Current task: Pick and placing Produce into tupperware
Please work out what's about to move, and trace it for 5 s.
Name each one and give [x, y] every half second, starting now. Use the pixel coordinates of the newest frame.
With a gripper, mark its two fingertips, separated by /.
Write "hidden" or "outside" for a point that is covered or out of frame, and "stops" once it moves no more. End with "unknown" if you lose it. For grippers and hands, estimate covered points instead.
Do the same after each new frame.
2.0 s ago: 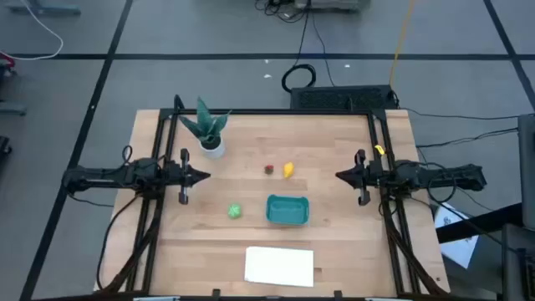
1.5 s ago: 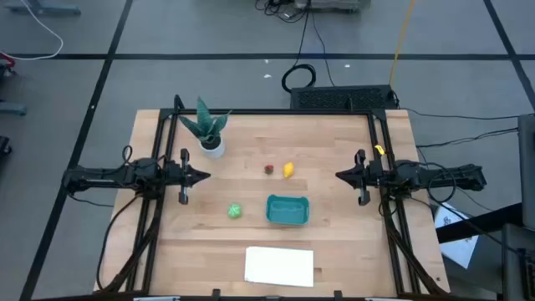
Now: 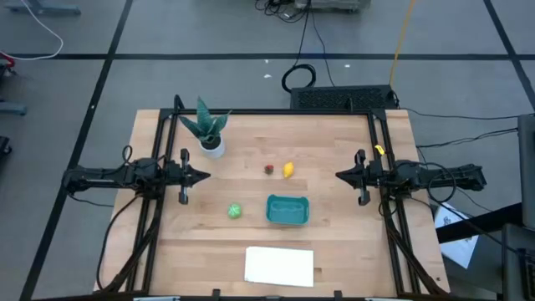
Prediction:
robot's left gripper: [211, 176]/[211, 176] [211, 176]/[211, 176] [211, 176]/[211, 176] [211, 176]/[211, 176] [211, 176]/[211, 176] [211, 176]/[211, 176] [211, 176]/[211, 176] [211, 176]/[211, 176] [203, 167]/[203, 167] [202, 166]/[202, 166] [203, 156]/[203, 157]

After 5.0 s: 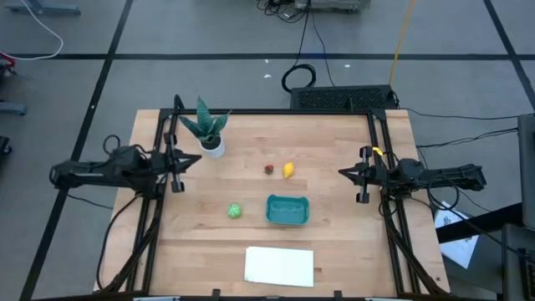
robot's left gripper: [203, 156]/[203, 157] [232, 159]/[231, 162] [242, 166]/[240, 172] [245, 174]/[237, 191] [244, 185]/[233, 203] [243, 192]/[231, 209] [243, 197]/[229, 212] [242, 203]/[227, 216] [246, 205]/[230, 216] [247, 205]/[231, 216] [251, 204]/[241, 221]

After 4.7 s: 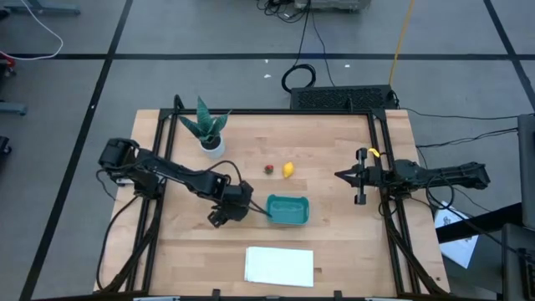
robot's left gripper: [249, 204]/[235, 218] [252, 204]/[246, 222] [254, 203]/[256, 219] [250, 195]/[253, 212] [236, 187]/[244, 204] [234, 189]/[240, 207] [235, 192]/[240, 212] [236, 195]/[240, 216] stops

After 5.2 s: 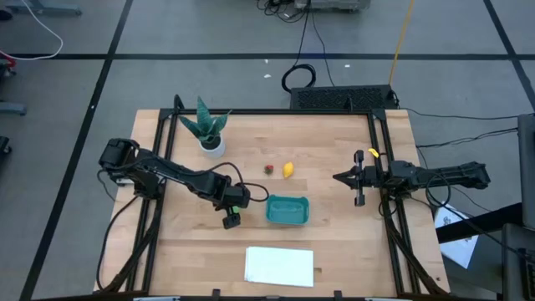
green toy cabbage: [234, 209] [234, 209] [234, 209] [234, 209] [234, 209] [234, 209] [234, 209] [234, 210] [237, 207] [244, 202] [241, 196]
robot's left gripper: [233, 199]/[238, 218] [233, 199]/[238, 219] [235, 197]/[240, 217] [235, 197]/[240, 217] [234, 199]/[239, 218] [235, 199]/[239, 218] [236, 203]/[239, 216] [236, 204]/[239, 215] [242, 201]/[243, 213] [250, 196]/[250, 209] [242, 190]/[242, 203]

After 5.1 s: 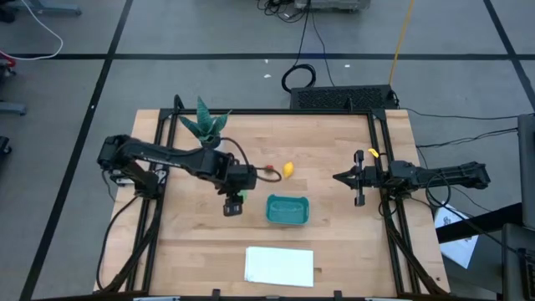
green toy cabbage: [240, 195] [250, 181] [262, 176] [268, 177] [272, 177] [278, 193] [280, 200] stops
robot's left gripper: [242, 188]/[242, 200] [252, 175]/[253, 188] [264, 171]/[265, 183] [271, 171]/[271, 183] [275, 171]/[275, 183] [282, 188]/[281, 199] [282, 198]/[282, 207] stops

